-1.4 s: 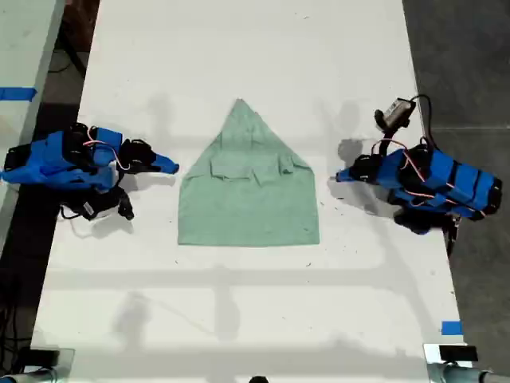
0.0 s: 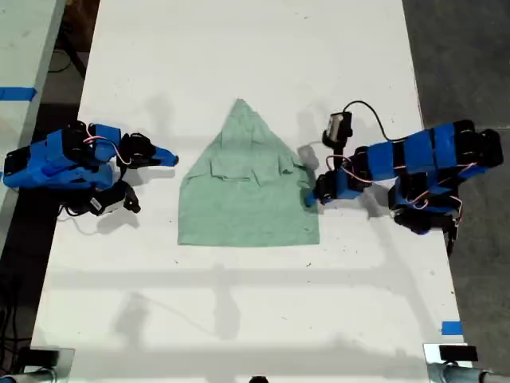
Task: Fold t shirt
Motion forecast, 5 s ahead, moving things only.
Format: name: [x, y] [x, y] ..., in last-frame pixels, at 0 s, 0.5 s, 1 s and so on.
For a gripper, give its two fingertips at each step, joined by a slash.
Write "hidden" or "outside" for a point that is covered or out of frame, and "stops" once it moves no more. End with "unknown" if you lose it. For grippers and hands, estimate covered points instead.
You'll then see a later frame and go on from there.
robot's right gripper: [317, 200]/[327, 200] [313, 201]/[314, 201] [278, 199]/[279, 199] [258, 207]/[265, 206] [253, 197]/[265, 195] [310, 180]/[312, 180] [336, 186]/[337, 187] stops

